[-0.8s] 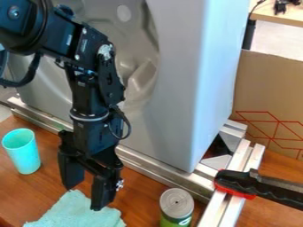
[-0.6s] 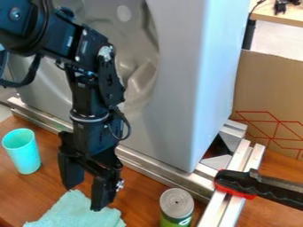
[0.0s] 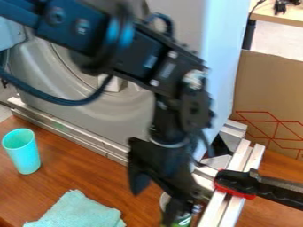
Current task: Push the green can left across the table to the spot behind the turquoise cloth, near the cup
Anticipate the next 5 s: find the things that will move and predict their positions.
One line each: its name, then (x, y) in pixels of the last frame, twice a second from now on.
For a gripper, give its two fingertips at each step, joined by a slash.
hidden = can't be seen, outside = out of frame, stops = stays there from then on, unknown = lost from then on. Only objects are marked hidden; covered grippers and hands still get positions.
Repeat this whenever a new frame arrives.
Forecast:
green can with a silver lid: (176, 213) (176, 213) (176, 213) (176, 213) (176, 213) (176, 213) (163, 209) (130, 188) (107, 178) (89, 169) (79, 164)
black robot gripper: (137, 192)/(167, 225) (175, 202)/(211, 225) (189, 207)/(225, 225) (194, 207)/(230, 225) (201, 210)/(239, 225) (201, 219)/(238, 225) (180, 222)/(214, 225) (142, 199)/(171, 218) (115, 188)/(143, 209) (90, 177)/(116, 198) (66, 174)/(92, 195)

